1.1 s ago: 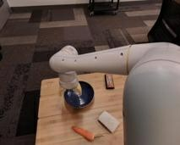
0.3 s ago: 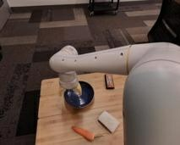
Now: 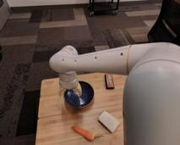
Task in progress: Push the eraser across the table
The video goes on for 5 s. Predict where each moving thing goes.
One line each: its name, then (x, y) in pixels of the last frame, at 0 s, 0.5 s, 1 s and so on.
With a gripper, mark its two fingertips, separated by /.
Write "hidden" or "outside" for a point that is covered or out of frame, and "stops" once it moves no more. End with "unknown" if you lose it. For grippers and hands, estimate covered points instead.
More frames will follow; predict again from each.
robot's right gripper: (63, 94)/(81, 93) (63, 94)/(81, 93) (65, 94)/(79, 93) (61, 94)/(83, 92) (61, 94)/(83, 92) (66, 95)/(87, 94) (83, 92)/(103, 94) (93, 91)/(113, 93) (94, 90)/(114, 92) (102, 87)/(121, 89) (109, 91)/(127, 91)

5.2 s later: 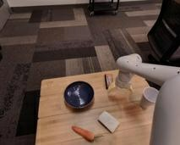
black eraser with orange label: (109, 82) (109, 82) (109, 82) (109, 76) stops
robot's right gripper: (111, 92)/(129, 92) (111, 92)/(129, 92) (112, 90)/(129, 88) (118, 71)/(134, 65) (115, 65)/(131, 59) (116, 71)/(133, 67) (114, 81)/(131, 77) (120, 86)/(137, 81) (121, 88)/(136, 81) (117, 86)/(131, 79) (115, 83)/(129, 75)

